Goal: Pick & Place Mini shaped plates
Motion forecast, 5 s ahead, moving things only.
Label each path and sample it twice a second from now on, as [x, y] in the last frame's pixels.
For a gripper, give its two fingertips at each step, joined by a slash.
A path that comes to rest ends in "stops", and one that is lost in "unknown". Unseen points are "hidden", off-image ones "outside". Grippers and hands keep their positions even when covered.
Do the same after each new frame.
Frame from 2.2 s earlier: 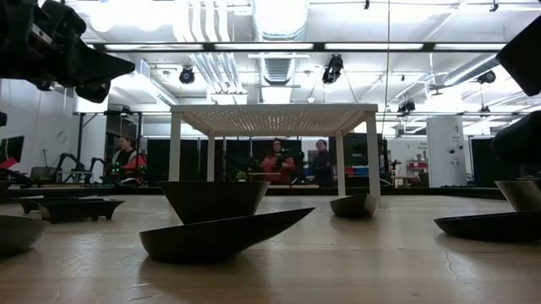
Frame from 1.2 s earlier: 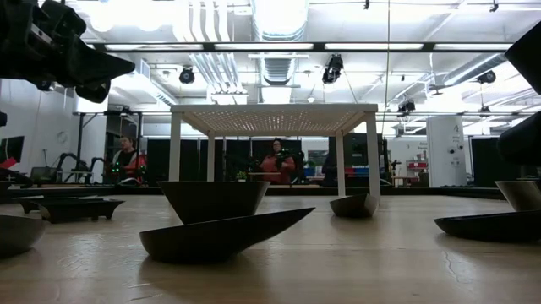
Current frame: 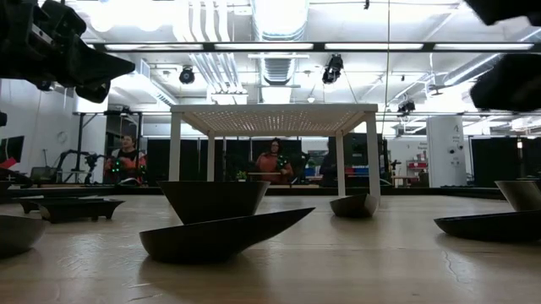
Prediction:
black rectangular footed mini plate: hidden hidden [364, 1] [343, 27] [325, 57] [323, 88] [324, 98] [326, 101] [328, 104] [327, 104] hidden
robot's right gripper: outside [535, 51]/[534, 51] outside [354, 25]/[354, 25] [335, 60]/[335, 60] [331, 90]/[332, 90] [336, 99]/[336, 99] [337, 101]/[337, 101] stops

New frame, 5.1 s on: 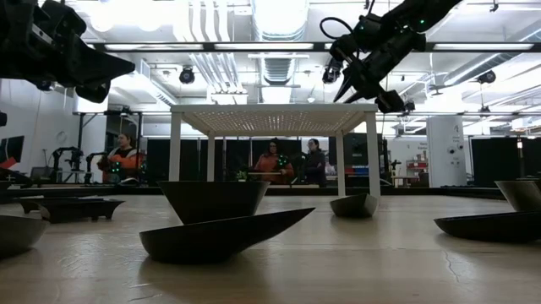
robot's left gripper: [131, 76]/[131, 76] [131, 76]/[131, 76] [130, 75]/[130, 75] [131, 76]/[131, 76] [131, 76]/[131, 76] [132, 55]/[132, 55] [137, 60]/[137, 60] [103, 125]/[103, 122] [60, 165]/[58, 160] [74, 180]/[74, 178] [76, 190]/[74, 189]
robot's right gripper: [335, 101]/[338, 106] [335, 88]/[338, 93] [329, 65]/[329, 65] [305, 25]/[305, 25] outside outside outside [344, 8]/[344, 8] [346, 11]/[346, 11] [345, 8]/[345, 8] [343, 18]/[343, 18]

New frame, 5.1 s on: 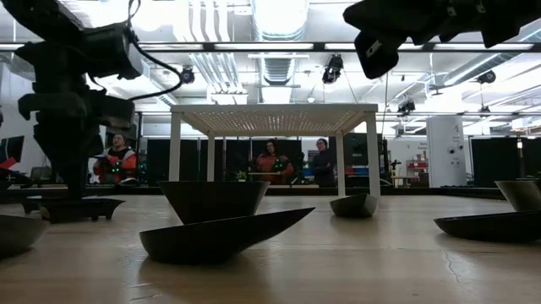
black rectangular footed mini plate: [56, 205] [63, 205] [52, 205] [67, 195] [124, 150] [186, 89] [236, 46] [256, 40] [273, 35] stops
robot's left gripper: [80, 189]/[77, 187] [67, 199]/[64, 198] [62, 201]/[59, 199] [77, 188]/[77, 188] [124, 143]/[124, 143] [182, 86]/[182, 86] [223, 36]/[223, 36] [244, 29]/[244, 29] [259, 36]/[259, 36] [260, 32]/[260, 32] [260, 31]/[260, 31]
robot's right gripper: [343, 18]/[343, 18] [349, 5]/[349, 5] [348, 5]/[348, 5] [348, 5]/[348, 5] [348, 5]/[348, 5] [340, 14]/[340, 14] [320, 25]/[321, 25] [318, 11]/[320, 15] [305, 29]/[312, 33] [289, 34]/[297, 37] [289, 36]/[294, 38]

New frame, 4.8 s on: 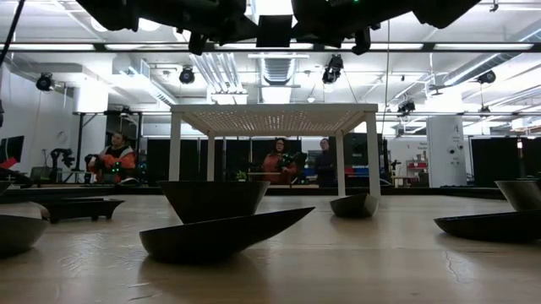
black rectangular footed mini plate: [275, 31] [274, 31] [274, 29] [277, 27] [296, 39] [311, 56] [321, 79] [323, 98] hidden hidden hidden
robot's left gripper: [260, 31]/[260, 31] [260, 30]/[260, 30] [260, 30]/[260, 30] [261, 29]/[265, 26] [260, 35]/[268, 28] [258, 56]/[266, 51] [251, 59]/[258, 53] [250, 50]/[256, 44] stops
robot's right gripper: [290, 37]/[296, 39] [287, 31]/[292, 33] [287, 31]/[288, 32] [289, 30]/[289, 30] [316, 37]/[316, 37] [324, 54]/[325, 54] [335, 80]/[335, 80] [333, 102]/[333, 102] [333, 101]/[333, 101] [333, 100]/[333, 101] [331, 96]/[336, 102]

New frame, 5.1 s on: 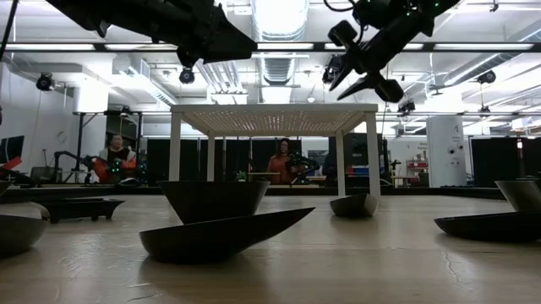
black rectangular footed mini plate: [79, 210] [79, 210] [79, 210] [79, 210] [79, 210] [79, 210] [79, 210] [79, 210] [79, 210] [89, 207] [97, 205]
robot's left gripper: [249, 53]/[255, 47] [245, 67]/[251, 60] [229, 92]/[230, 78] [180, 132]/[184, 120] [114, 153]/[118, 142] [95, 169]/[99, 158] [79, 189]/[84, 181] [76, 202]/[81, 195] [76, 203]/[78, 199] [91, 196]/[91, 196] [111, 180]/[111, 180]
robot's right gripper: [330, 91]/[337, 98] [328, 66]/[334, 76] [326, 45]/[329, 55] [319, 23]/[320, 31] [315, 26]/[316, 31] [313, 15]/[313, 20] stops

